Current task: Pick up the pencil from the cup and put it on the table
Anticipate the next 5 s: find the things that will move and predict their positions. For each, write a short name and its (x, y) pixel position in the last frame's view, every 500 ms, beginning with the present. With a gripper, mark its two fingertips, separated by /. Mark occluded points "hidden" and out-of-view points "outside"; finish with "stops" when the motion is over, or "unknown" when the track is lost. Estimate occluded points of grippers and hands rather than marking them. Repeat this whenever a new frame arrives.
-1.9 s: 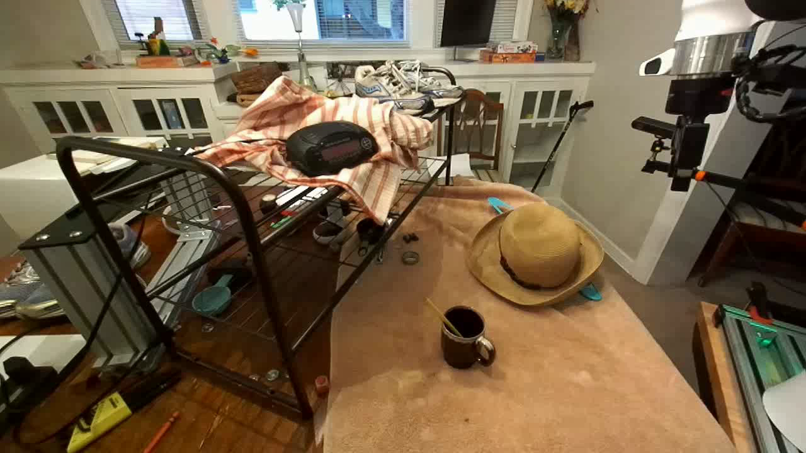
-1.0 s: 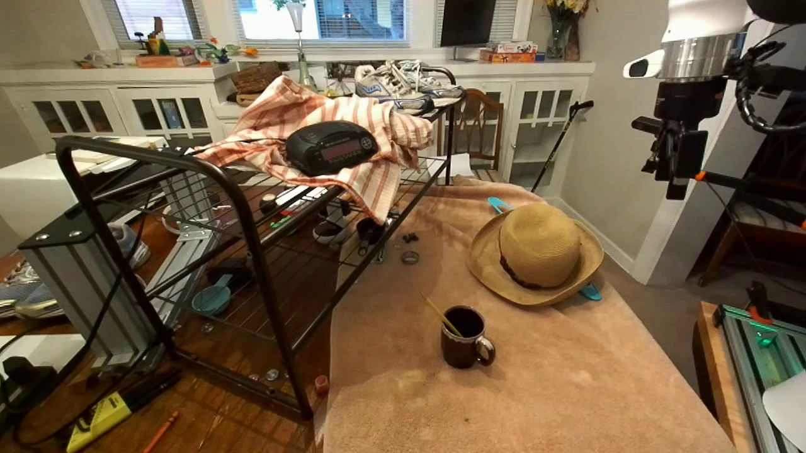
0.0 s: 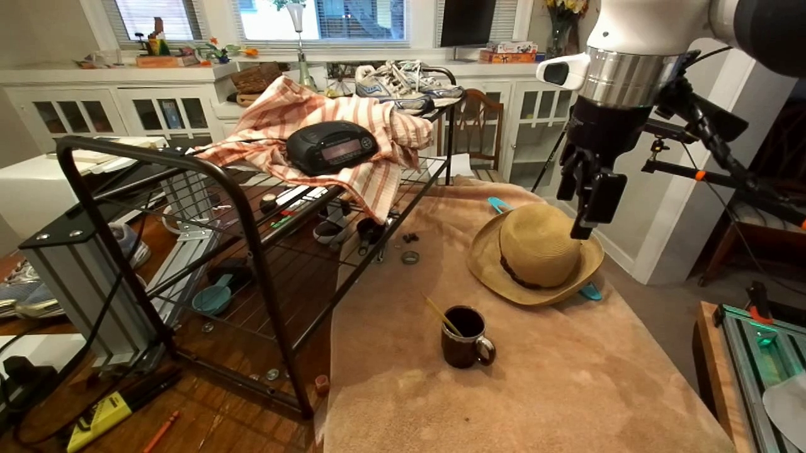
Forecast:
gripper: (563, 200)/(578, 236) (564, 199)/(577, 234) (539, 225)/(541, 267) (491, 236)/(481, 278) (473, 245)/(462, 287) (467, 251)/(456, 293) (456, 265)/(445, 306) (441, 275)/(431, 307) (435, 283)/(427, 307) (431, 293)/(428, 305) (430, 299)/(428, 307)

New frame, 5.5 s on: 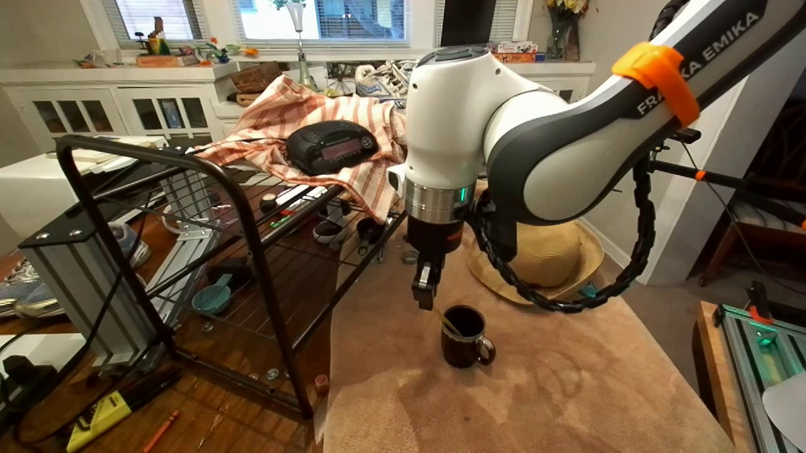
yellow pencil: (451, 326) (447, 322) (443, 319) (461, 299) (493, 269) (537, 277) (562, 313) (557, 333) (547, 339) (537, 344) (527, 348)
gripper: (430, 294)/(426, 307) (423, 295)/(422, 300) (420, 293)/(420, 296) (413, 255)/(412, 258) (449, 219)/(448, 222) (504, 245)/(503, 248) (523, 283)/(521, 286) (521, 299)/(520, 302) (496, 310)/(494, 312) (472, 301)/(461, 312) (457, 258)/(431, 280)

